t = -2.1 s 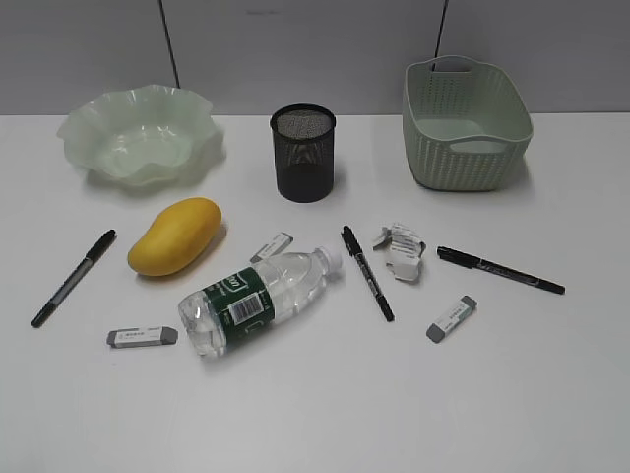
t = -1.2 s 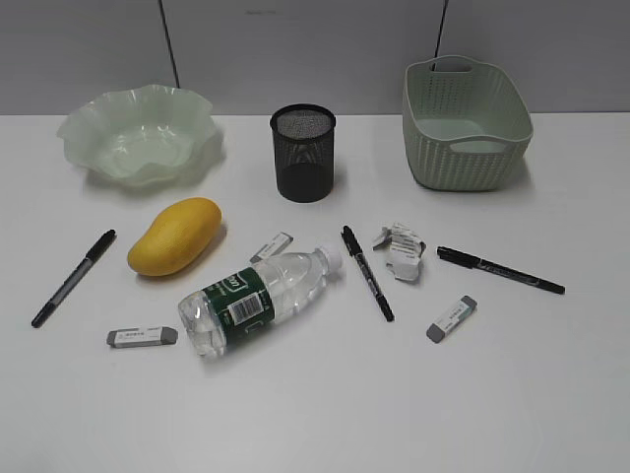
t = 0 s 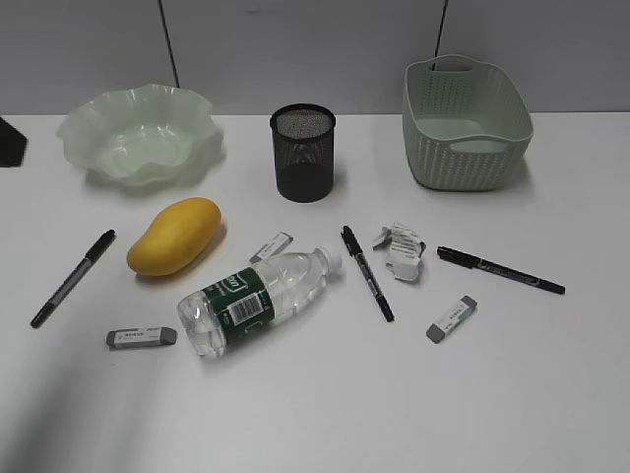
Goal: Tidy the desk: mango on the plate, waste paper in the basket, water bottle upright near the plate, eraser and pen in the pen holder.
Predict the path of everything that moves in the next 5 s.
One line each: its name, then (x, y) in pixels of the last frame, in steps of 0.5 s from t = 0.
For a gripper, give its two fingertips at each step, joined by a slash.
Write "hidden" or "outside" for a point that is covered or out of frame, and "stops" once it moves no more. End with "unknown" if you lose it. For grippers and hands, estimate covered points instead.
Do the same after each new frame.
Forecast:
yellow mango: (174, 236) (174, 236) (174, 236) (174, 236) (173, 236) (168, 235) (136, 88) (116, 111) (125, 117) (131, 138) (134, 137)
robot's left gripper: outside/(0, 146) (72, 185)/(134, 201) (118, 222)/(172, 237) (136, 237)/(187, 251) (150, 242)/(194, 254) (148, 244)/(190, 255) (114, 95)/(161, 102) (95, 124)/(137, 126) (104, 124)/(146, 125) (99, 109)/(143, 110) (56, 105)/(106, 105)

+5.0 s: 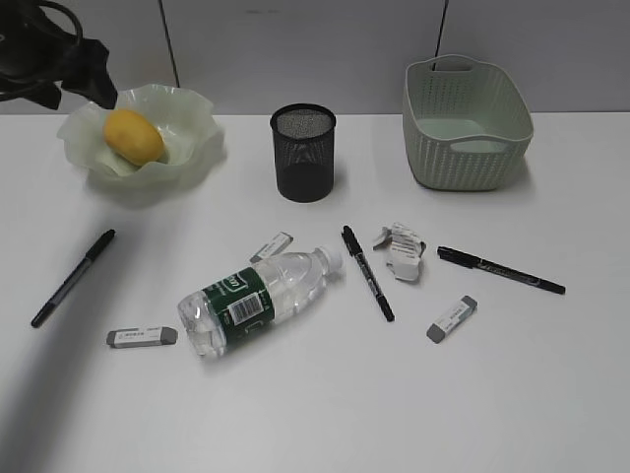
robot's left gripper: (61, 100)/(110, 100) (7, 122)/(58, 121) outside outside outside stops
robot's right gripper: outside outside outside outside outside outside outside (563, 176)/(612, 170) (418, 208)/(469, 198) (388, 239)/(432, 230) (400, 239)/(408, 237)

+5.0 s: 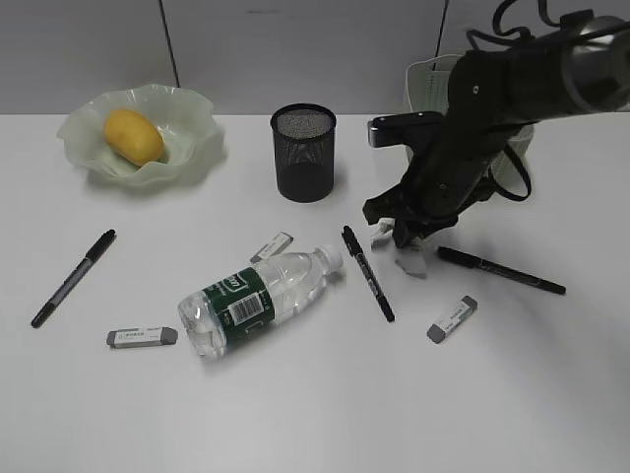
crumpled white paper: (404, 246) (414, 158) (465, 66) (472, 105) (458, 135) stops
robot's right gripper: (400, 239)/(408, 237) (401, 156)/(405, 155) (485, 49)/(488, 48) (470, 66)/(487, 66) (459, 81)/(503, 79) (507, 53)/(561, 51) outside outside outside stops

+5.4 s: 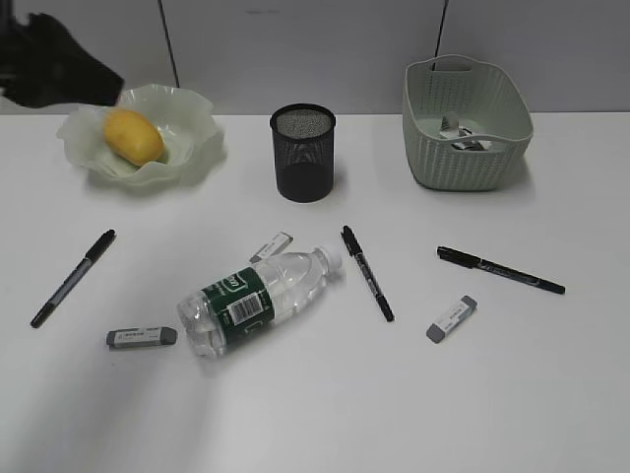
clear water bottle with green label: (258, 300) (258, 300) (258, 300) (258, 300) (256, 297) (245, 279) (207, 113) (14, 77) hidden hidden (17, 136)
robot's left gripper: (68, 72)/(111, 90) (203, 164)/(236, 193) (235, 244)/(267, 283) (230, 274)/(265, 314) (233, 290)/(266, 327) (225, 276)/(251, 306) (189, 129)/(227, 146) outside/(31, 92) outside outside/(27, 130) (7, 155)/(52, 153)

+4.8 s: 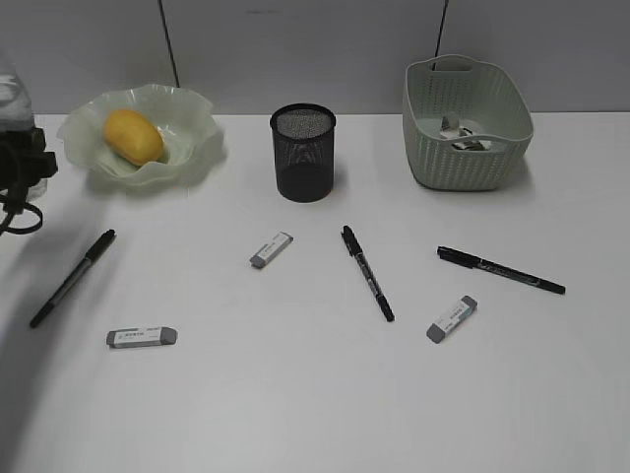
clear water bottle with green label: (10, 130) (28, 145) (47, 159) (50, 164) stops
robot's left gripper: outside/(37, 134) (28, 172)/(71, 172) (42, 176)/(83, 173) (36, 188)/(87, 184) (8, 199)/(65, 195) outside/(31, 196) outside outside outside stops

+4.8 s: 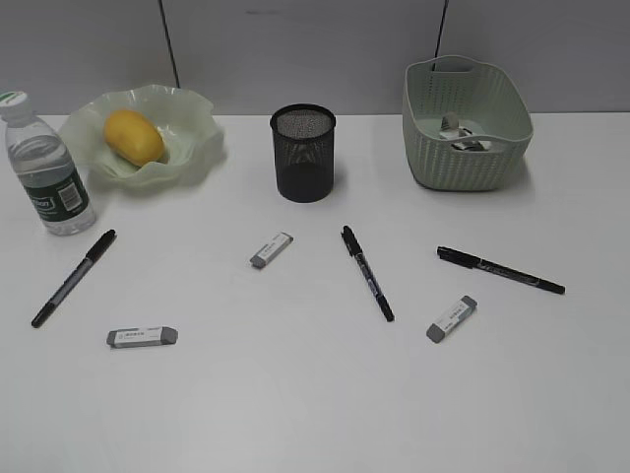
black marker pen: (500, 270) (500, 270) (500, 270) (500, 270) (500, 270) (500, 270) (499, 276) (494, 275) (391, 123) (334, 35) (296, 54)
robot's right gripper: outside outside (621, 197)/outside (517, 215)/(557, 194) (471, 231)/(498, 206) (461, 258)/(480, 236) (453, 271)/(469, 253) (457, 262)/(463, 255) (366, 109)/(375, 104) outside (285, 17)/(296, 15)

